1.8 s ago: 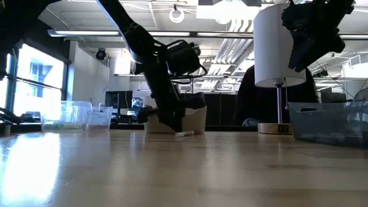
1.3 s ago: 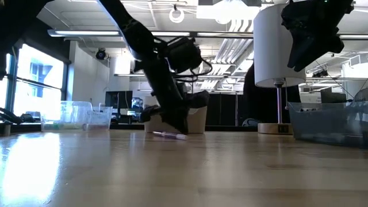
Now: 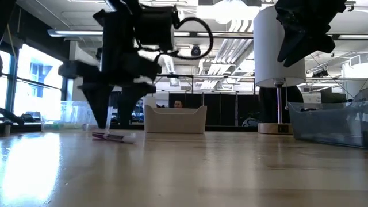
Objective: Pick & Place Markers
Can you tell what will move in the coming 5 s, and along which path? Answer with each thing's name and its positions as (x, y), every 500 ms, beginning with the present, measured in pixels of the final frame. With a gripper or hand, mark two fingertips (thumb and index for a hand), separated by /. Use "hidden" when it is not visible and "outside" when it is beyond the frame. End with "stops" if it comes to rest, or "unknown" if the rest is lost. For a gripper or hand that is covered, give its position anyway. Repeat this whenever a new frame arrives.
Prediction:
red-capped marker: (113, 137) (115, 137) (152, 130) (204, 83) hidden hidden hidden (254, 8) (299, 44) hidden hidden
robot's left gripper: (121, 127)/(101, 127) (96, 153)/(90, 154) (126, 143)/(125, 143) (190, 104)/(191, 104) (233, 27)/(234, 26) (240, 2)/(240, 0) outside (242, 0)/outside (214, 14)/(217, 3) (188, 4)/(189, 0) (155, 13)/(155, 13)
robot's right gripper: (279, 62)/(285, 67) (277, 62)/(283, 66) (276, 61)/(282, 65) (271, 51)/(276, 57) (248, 8)/(251, 18) outside/(245, 3) outside outside (277, 44)/(278, 45) (321, 82)/(323, 83) (315, 70)/(320, 74)

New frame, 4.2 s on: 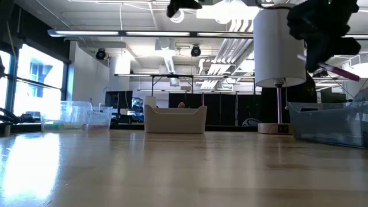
robot's left gripper: (203, 10)/(206, 3) (173, 8)/(174, 5) (141, 24)/(141, 23) (118, 46)/(118, 46) (84, 33)/(84, 33) (86, 49)/(86, 49) (86, 49)/(86, 49) (86, 49)/(86, 49) (86, 53)/(86, 52) stops
robot's right gripper: (306, 70)/(307, 70) (321, 82)/(327, 84) (298, 50)/(302, 56) (279, 33)/(281, 37) (276, 31)/(277, 32) (276, 31)/(276, 31) (280, 32)/(280, 32) (301, 33)/(301, 33) (292, 49)/(292, 49) stops

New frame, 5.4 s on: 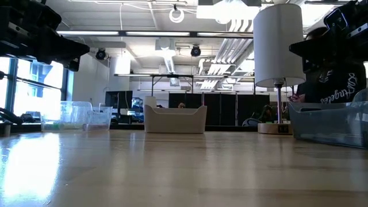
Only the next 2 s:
person's hand: (294, 95)/(289, 98) (303, 97)/(298, 100) stops
robot's left gripper: (87, 53)/(86, 53) (74, 46)/(74, 46) stops

